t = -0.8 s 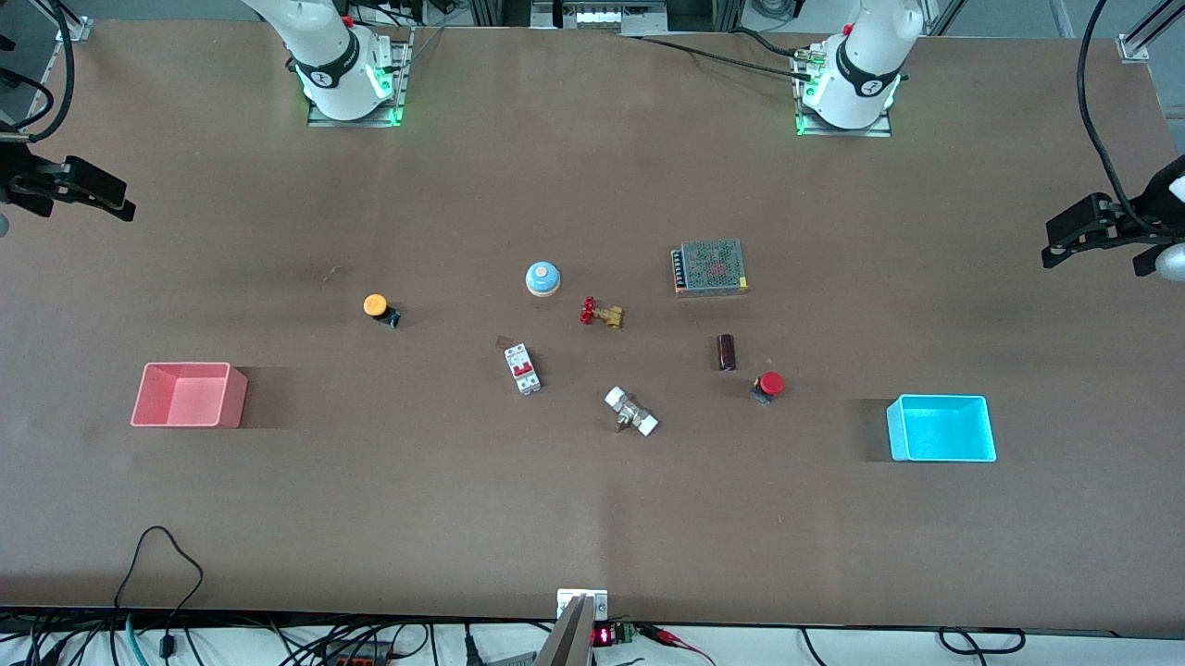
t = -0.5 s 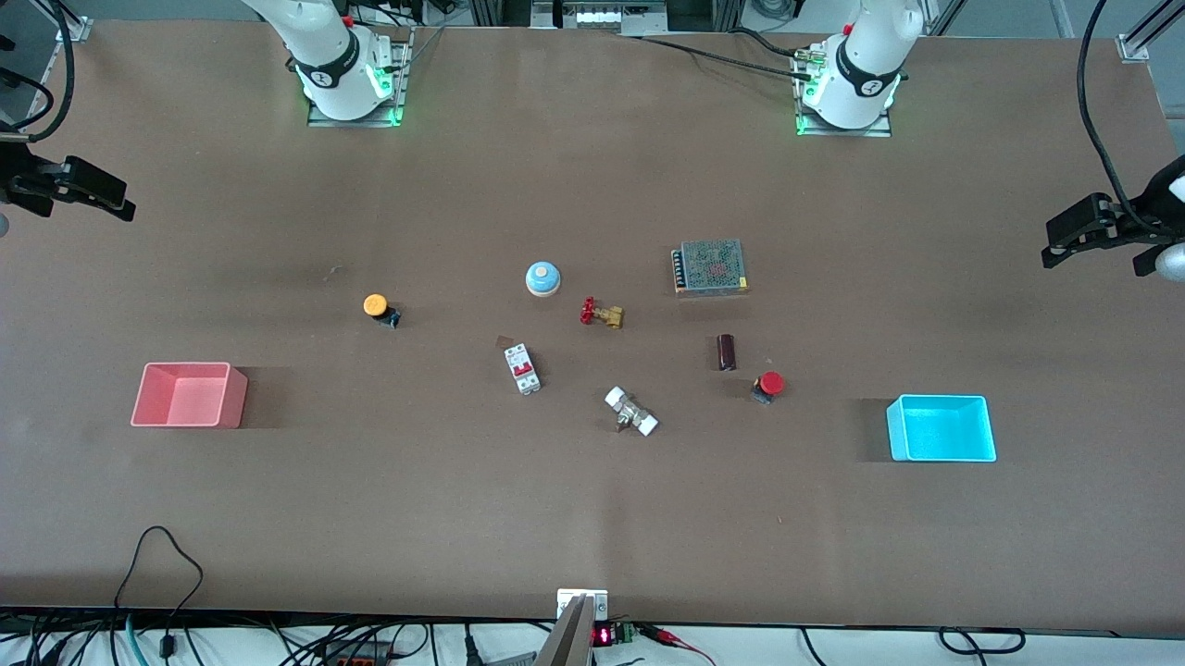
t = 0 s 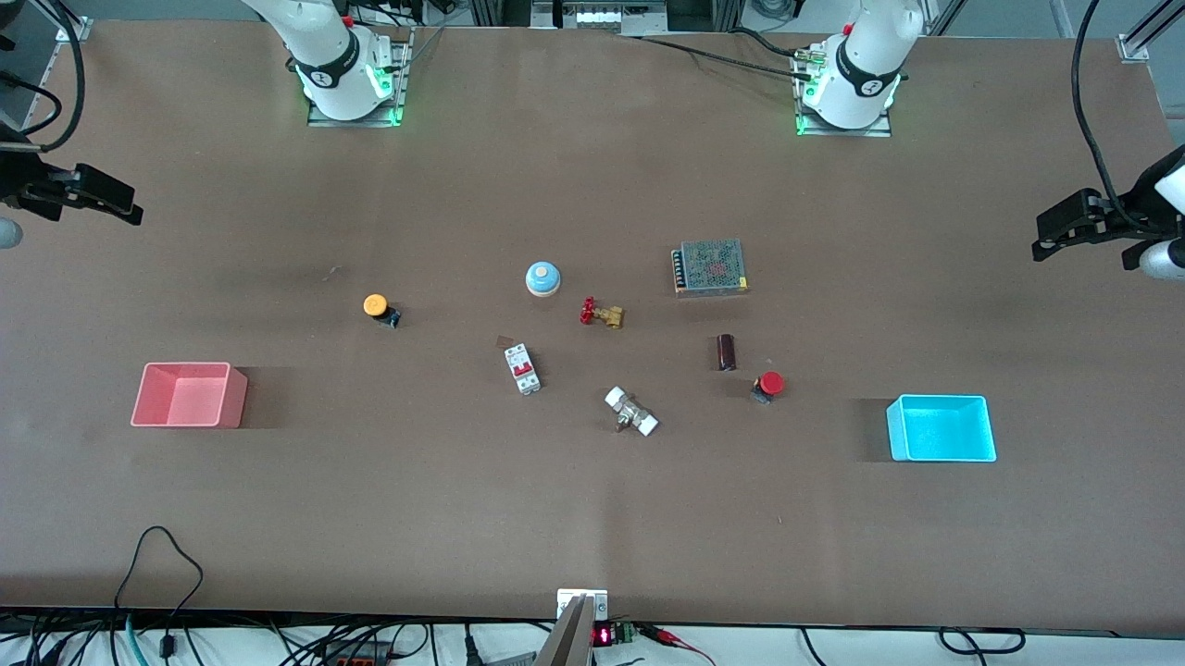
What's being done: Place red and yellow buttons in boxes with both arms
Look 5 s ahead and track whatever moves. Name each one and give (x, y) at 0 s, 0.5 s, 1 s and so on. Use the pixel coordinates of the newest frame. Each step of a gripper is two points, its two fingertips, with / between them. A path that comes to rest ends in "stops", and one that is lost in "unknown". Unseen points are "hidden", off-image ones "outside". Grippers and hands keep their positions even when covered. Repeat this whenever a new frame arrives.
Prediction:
yellow push button: (380, 309) (380, 309) (380, 309) (380, 309) (381, 309) (383, 310) (385, 311) (385, 310) (383, 308) (322, 334) (224, 359)
red push button: (767, 387) (767, 387) (767, 387) (767, 387) (765, 387) (761, 388) (758, 388) (763, 389) (787, 392) (856, 407) (917, 415)
robot's left gripper: (1034, 255)/(1118, 263) (959, 278)/(1028, 286) (846, 336)/(907, 337) (769, 376)/(824, 370) (758, 385)/(809, 377) (743, 387)/(792, 378) (747, 386)/(783, 379) (756, 385)/(777, 381) (779, 387)/(802, 382) (852, 404)/(876, 397) (912, 412)/(936, 409)
robot's right gripper: (63, 215)/(137, 219) (127, 260)/(194, 262) (217, 313)/(275, 313) (320, 307)/(371, 310) (339, 307)/(388, 309) (348, 314)/(396, 317) (349, 315)/(396, 318) (351, 312)/(397, 316) (368, 309)/(389, 311) (329, 333)/(352, 337) (193, 352)/(217, 355)

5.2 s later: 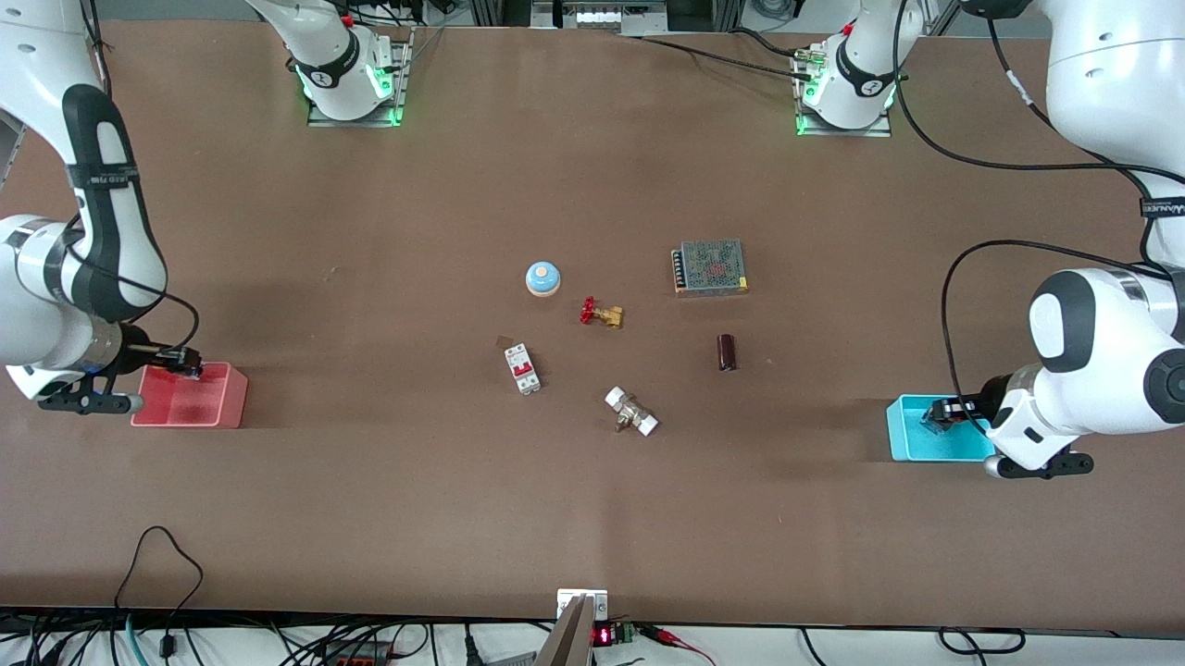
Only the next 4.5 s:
yellow push button: (183, 364) (186, 374) (190, 378) (189, 387) stops
robot's left gripper: (935, 411)/(960, 410) (930, 423)/(954, 422) (921, 424)/(956, 423) (927, 442)/(982, 441) (970, 405)/(1035, 404) (1013, 355)/(1088, 354) (1047, 296)/(1132, 296) (1027, 268)/(1109, 270) (1020, 256)/(1099, 259) (1024, 251)/(1104, 254)
robot's right gripper: (171, 362)/(195, 364) (171, 376)/(195, 375) (177, 378)/(200, 376) (180, 384)/(203, 382) (152, 400)/(193, 396) (104, 390)/(162, 384) (96, 316)/(163, 313) (83, 253)/(151, 254) (74, 258)/(144, 261) (66, 262)/(143, 264)

